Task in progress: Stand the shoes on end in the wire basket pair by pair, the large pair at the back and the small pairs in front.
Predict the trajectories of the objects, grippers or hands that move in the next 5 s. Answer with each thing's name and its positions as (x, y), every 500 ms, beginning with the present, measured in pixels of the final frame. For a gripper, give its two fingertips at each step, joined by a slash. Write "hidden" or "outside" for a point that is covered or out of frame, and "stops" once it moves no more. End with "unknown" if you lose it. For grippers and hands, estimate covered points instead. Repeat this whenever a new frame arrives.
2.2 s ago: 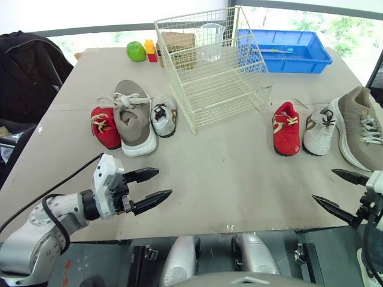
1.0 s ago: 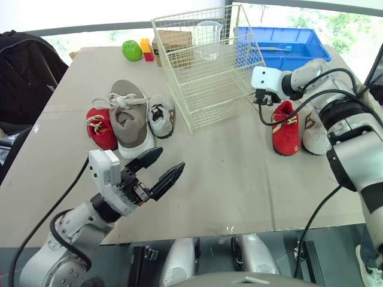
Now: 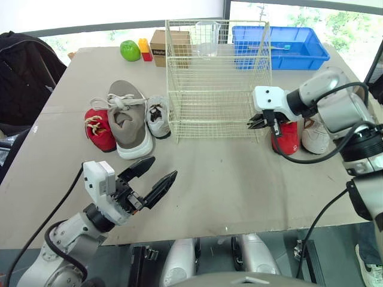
cream wire basket: (218, 80) (223, 83) (227, 85) stops
large grey sneaker: (134, 118) (134, 118) (134, 118) (134, 118) (134, 117) (133, 93) (177, 32) (244, 49) (249, 46) (251, 15) (223, 36)
left gripper: (155, 157)/(177, 171) (152, 159)/(174, 174) (138, 157)/(163, 170) (96, 138)/(127, 138) (120, 125)/(141, 128) (123, 101)/(129, 101) (150, 41)/(155, 46) (198, 61)/(199, 79) (202, 70)/(205, 82) (200, 84)/(215, 86) (219, 65)/(226, 64)
right gripper: (249, 121)/(248, 127) (251, 122)/(250, 130) (250, 122)/(249, 138) (242, 116)/(236, 156) (249, 112)/(236, 151) (250, 96)/(234, 135) (255, 27)/(241, 65) (258, 14)/(254, 34) (262, 18)/(262, 33) (271, 0)/(273, 7) (250, 33)/(246, 37)

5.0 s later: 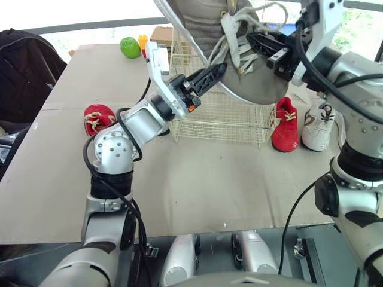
large grey sneaker: (223, 36) (211, 17) (204, 5) (213, 25) (216, 38) (223, 41) (227, 42) (223, 43) (220, 43) (220, 43) (215, 41)
left gripper: (219, 65)/(226, 64) (194, 29)/(200, 28) (177, 5)/(182, 6) (190, 30)/(193, 38) (174, 37)/(182, 58) (173, 39)/(187, 64) (184, 42)/(196, 60) (188, 42)/(195, 52) (195, 52)/(200, 56) (215, 96)/(230, 109) (244, 115)/(257, 136)
right gripper: (250, 33)/(246, 37) (268, 55)/(252, 68) (283, 76)/(259, 97) (291, 95)/(265, 114) (293, 107)/(268, 125) (292, 106)/(268, 126) (289, 105)/(266, 125) (287, 106)/(264, 127) (293, 109)/(271, 129) (333, 117)/(312, 129) (366, 112)/(363, 126)

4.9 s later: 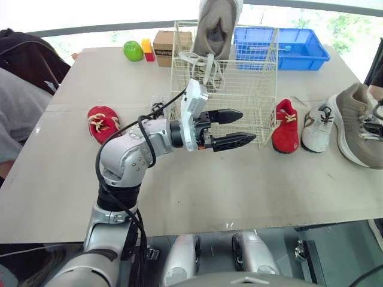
large grey sneaker: (215, 41) (215, 41) (215, 41) (215, 41) (215, 41) (215, 41) (215, 41) (211, 41) (196, 41) stops
large grey sneaker: (361, 129) (361, 129) (361, 129) (361, 129) (359, 118) (337, 55) (310, 5) (262, 8) (242, 22) (246, 39) (246, 42)
left gripper: (243, 115)/(256, 136) (247, 115)/(262, 137) (243, 121)/(259, 145) (245, 120)/(259, 143) (245, 116)/(258, 140) (230, 101)/(247, 120) (213, 89)/(234, 104) (190, 90)/(212, 104) (181, 93)/(204, 106) (178, 97)/(200, 110) (168, 107)/(187, 117)
right gripper: (366, 114)/(363, 125) (366, 108)/(365, 128) (365, 106)/(366, 127) (368, 107)/(367, 127) (369, 109)/(369, 115) (350, 48)/(348, 51) (324, 0)/(320, 0) (277, 1)/(272, 2) (261, 12)/(256, 16) (263, 46)/(257, 52) (254, 78)/(245, 96)

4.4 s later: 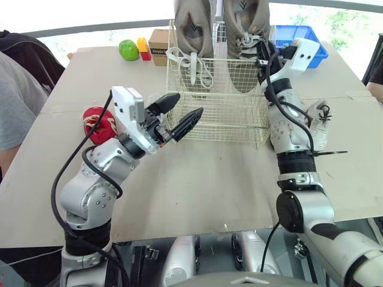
large grey sneaker: (246, 38) (246, 41) (245, 45) stops
small white shoe: (163, 116) (162, 115) (161, 114) (151, 101) (173, 84) (232, 92) (238, 105) (244, 117) (237, 105) (226, 86) (214, 66)
left gripper: (180, 94)/(203, 108) (170, 105)/(189, 115) (160, 116)/(176, 122) (144, 113)/(155, 115) (155, 100)/(159, 104) (196, 105)/(196, 116) (203, 110)/(203, 120) (210, 115)/(210, 124) (211, 108)/(212, 114) (209, 99)/(212, 101) (203, 83)/(207, 83)
right gripper: (264, 39)/(259, 43) (256, 71)/(247, 87) (247, 103)/(235, 131) (243, 117)/(228, 153) (244, 84)/(230, 123) (243, 51)/(234, 94) (245, 71)/(238, 104) (246, 91)/(243, 114) (241, 88)/(238, 104) (235, 80)/(232, 90) (235, 75)/(229, 84)

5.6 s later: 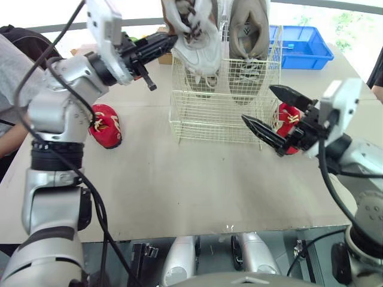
cream wire basket: (224, 84) (224, 84) (224, 84) (224, 84) (224, 84) (224, 84) (224, 84) (224, 84) (224, 84) (226, 84) (234, 85)
large grey sneaker: (199, 44) (199, 44) (199, 44) (199, 44) (199, 44) (199, 44) (199, 44) (199, 44) (199, 44) (202, 43) (214, 42)
large grey sneaker: (245, 47) (245, 47) (245, 47) (244, 47) (242, 47) (242, 47) (240, 47) (236, 47) (241, 48) (243, 48) (257, 48)
small white shoe: (193, 31) (201, 75) (200, 81) (199, 83) (199, 83) (199, 83) (199, 83) (199, 83) (199, 83) (200, 81) (205, 76)
small white shoe: (319, 129) (319, 129) (319, 129) (319, 129) (324, 113) (330, 93) (321, 37) (256, 47) (245, 73) (231, 94) (233, 90)
left gripper: (174, 35)/(178, 38) (185, 75)/(189, 78) (155, 76)/(165, 87) (211, 119)/(217, 135) (218, 132)/(225, 147) (214, 132)/(222, 147) (201, 125)/(211, 138) (177, 128)/(187, 138) (175, 130)/(185, 141) (172, 132)/(183, 144) (169, 135)/(180, 147)
right gripper: (269, 87)/(242, 116) (269, 96)/(242, 127) (284, 108)/(257, 133) (338, 118)/(316, 130) (343, 107)/(332, 115) (346, 90)/(338, 99) (337, 40)/(332, 48) (268, 55)/(263, 60) (261, 80)/(252, 85) (260, 91)/(241, 100) (251, 88)/(237, 95)

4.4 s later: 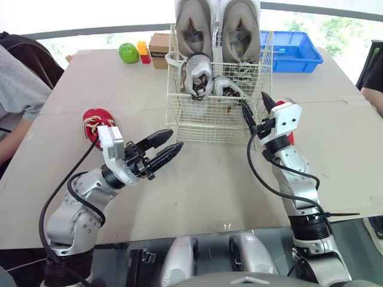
cream wire basket: (224, 84) (233, 85) (241, 86) (248, 86) (243, 87) (242, 87) (238, 86) (233, 85) (235, 85) (236, 85) (229, 81)
large grey sneaker: (199, 44) (212, 42) (225, 40) (235, 38) (224, 41) (222, 41) (216, 41) (209, 41) (211, 41) (213, 40) (199, 40)
large grey sneaker: (241, 48) (254, 48) (268, 49) (280, 48) (271, 49) (270, 49) (265, 48) (260, 47) (262, 47) (264, 46) (253, 43)
small white shoe: (199, 83) (204, 77) (208, 71) (213, 65) (207, 70) (206, 70) (202, 71) (197, 72) (199, 72) (201, 72) (198, 79)
small white shoe: (231, 94) (233, 91) (235, 87) (238, 84) (234, 86) (234, 86) (230, 86) (226, 87) (228, 86) (230, 86) (229, 89)
left gripper: (173, 132)/(183, 143) (170, 134)/(180, 146) (167, 137)/(177, 149) (166, 137)/(177, 149) (169, 136)/(181, 148) (169, 139)/(180, 151) stops
right gripper: (262, 92)/(242, 100) (253, 88)/(238, 96) (244, 85)/(233, 92) (239, 82)/(233, 88) (234, 89)/(231, 98) (234, 93)/(230, 106) (237, 92)/(235, 101) (240, 90)/(241, 97) (244, 90)/(241, 103) (248, 90)/(242, 110) (247, 90)/(243, 104)

